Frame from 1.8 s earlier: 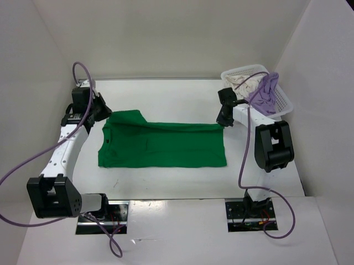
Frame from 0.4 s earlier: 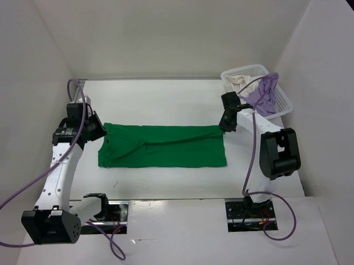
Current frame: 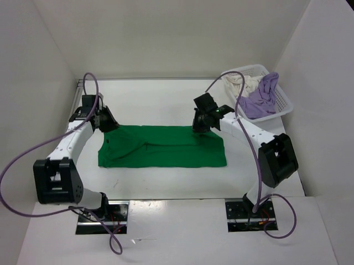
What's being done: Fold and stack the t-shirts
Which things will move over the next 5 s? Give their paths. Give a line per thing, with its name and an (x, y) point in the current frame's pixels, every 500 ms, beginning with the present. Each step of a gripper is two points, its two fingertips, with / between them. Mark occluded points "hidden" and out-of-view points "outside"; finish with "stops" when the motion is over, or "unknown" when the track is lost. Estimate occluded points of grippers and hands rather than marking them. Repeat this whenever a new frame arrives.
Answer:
robot's left gripper: (117, 127)/(119, 126) (120, 123)/(121, 122) (117, 123)/(119, 122) (123, 124)/(124, 124) (122, 126)/(123, 125) (122, 128)/(123, 127) (122, 130)/(123, 129) (121, 130)/(122, 129) (117, 116)/(117, 116) (122, 115)/(122, 115) (126, 119)/(126, 119)
robot's right gripper: (195, 130)/(195, 130) (224, 131)/(224, 131) (226, 127)/(226, 127) (151, 132)/(151, 132) (133, 134)/(138, 134) (135, 137)/(139, 137) (138, 143)/(138, 143) (145, 159)/(147, 159) (136, 133)/(136, 133) (136, 125)/(142, 124) (133, 129)/(139, 127)

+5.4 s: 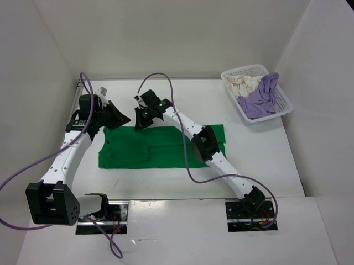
green t-shirt: (162, 147) (183, 120) (184, 120) (186, 120) (179, 124) (173, 127) (173, 127) (173, 129) (173, 134) (173, 129) (173, 122)
robot's left gripper: (130, 120)/(130, 120) (142, 136)/(144, 135) (176, 165)/(182, 162) (196, 165)/(198, 164) (177, 166)/(177, 166) (148, 190)/(157, 185) (153, 180)/(160, 175) (156, 175)/(159, 174) (156, 177)/(156, 177) (158, 155)/(158, 155) (155, 131)/(155, 131)
robot's right gripper: (135, 130)/(135, 130) (174, 88)/(178, 91) (179, 75)/(184, 78) (201, 72)/(207, 75) (198, 107)/(204, 110) (194, 150)/(199, 152) (204, 168)/(210, 171) (200, 167)/(203, 169) (195, 176)/(195, 176) (199, 146)/(199, 146) (193, 122)/(193, 122)

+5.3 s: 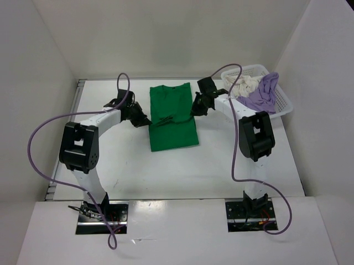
green t-shirt: (173, 118) (173, 117) (173, 116) (172, 116) (172, 117) (171, 117) (171, 117) (171, 123) (170, 128) (170, 126) (172, 122)
robot's left gripper: (151, 123)/(151, 123) (147, 116)/(153, 111) (167, 137)/(168, 137) (163, 147)/(164, 146) (154, 145)/(158, 142) (149, 153)/(156, 147) (153, 148)/(154, 148) (151, 148)/(151, 148) (147, 148)/(147, 148) (149, 114)/(149, 114) (147, 106)/(152, 102)
robot's right gripper: (191, 115)/(191, 115) (191, 112)/(196, 114) (177, 117)/(177, 117) (169, 119)/(169, 119) (176, 112)/(176, 112) (194, 140)/(201, 143) (193, 142)/(197, 145) (194, 145)/(194, 145) (195, 145)/(195, 145) (191, 108)/(191, 108) (190, 100)/(193, 102)

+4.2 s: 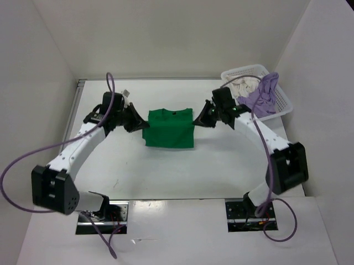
green t-shirt: (169, 129) (170, 124) (173, 120) (173, 121) (173, 122) (173, 122) (173, 119) (144, 104) (104, 102) (97, 103) (96, 103)
robot's left gripper: (149, 126)/(149, 126) (151, 114)/(151, 114) (145, 99)/(150, 94) (166, 135)/(170, 131) (153, 133)/(163, 126) (144, 129)/(153, 121) (160, 122)/(160, 121) (133, 97)/(133, 97) (83, 104)/(84, 101) (83, 119)/(88, 104) (98, 110)/(107, 97)
robot's right gripper: (194, 123)/(194, 123) (191, 107)/(191, 107) (191, 97)/(194, 100) (187, 127)/(187, 127) (189, 130)/(190, 130) (191, 117)/(196, 120) (194, 122)/(199, 124) (196, 127)/(201, 130) (196, 130)/(201, 133) (197, 122)/(202, 124) (237, 88)/(237, 88)

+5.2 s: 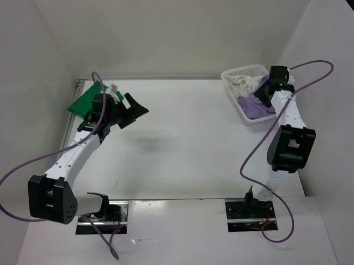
purple t-shirt: (261, 99) (260, 100) (259, 99) (226, 88) (202, 130) (194, 155) (194, 155) (194, 155) (191, 149) (177, 125) (176, 147)
robot's left gripper: (135, 119)/(147, 110) (144, 132)/(156, 126) (143, 133)/(156, 126) (133, 116)/(146, 109) (114, 111)/(126, 101) (137, 122)/(151, 117) (150, 145)/(165, 142) (152, 143)/(166, 140) (145, 139)/(157, 135) (112, 125)/(122, 116) (127, 131)/(139, 125)
robot's right gripper: (257, 97)/(263, 103) (257, 106)/(262, 110) (256, 101)/(256, 101) (248, 37)/(248, 37) (207, 78)/(207, 78) (198, 124)/(198, 124) (200, 177)/(206, 181) (194, 177)/(196, 178) (180, 145)/(180, 145) (186, 58)/(186, 58) (208, 118)/(208, 118)

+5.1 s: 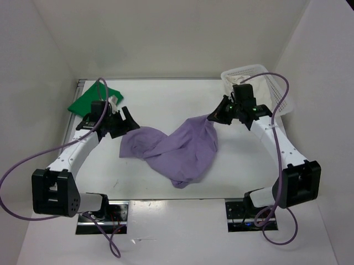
purple t-shirt: (176, 149) (178, 149) (178, 149) (178, 149) (142, 115) (145, 103) (143, 120) (155, 121) (155, 121) (155, 121) (157, 117)
robot's left gripper: (127, 132)/(139, 127) (120, 143)/(129, 138) (119, 150)/(124, 147) (123, 151)/(123, 151) (97, 72)/(97, 72) (58, 19)/(58, 19) (120, 32)/(120, 32) (136, 93)/(149, 88) (111, 148)/(122, 139) (117, 142)/(120, 139) (109, 113)/(109, 113)
robot's right gripper: (208, 118)/(208, 118) (216, 120)/(216, 120) (215, 120)/(215, 120) (213, 119)/(213, 119) (200, 108)/(200, 108) (206, 94)/(206, 94) (201, 104)/(201, 104) (205, 100)/(209, 102) (213, 129)/(217, 132) (215, 122)/(217, 124) (219, 111)/(219, 111)

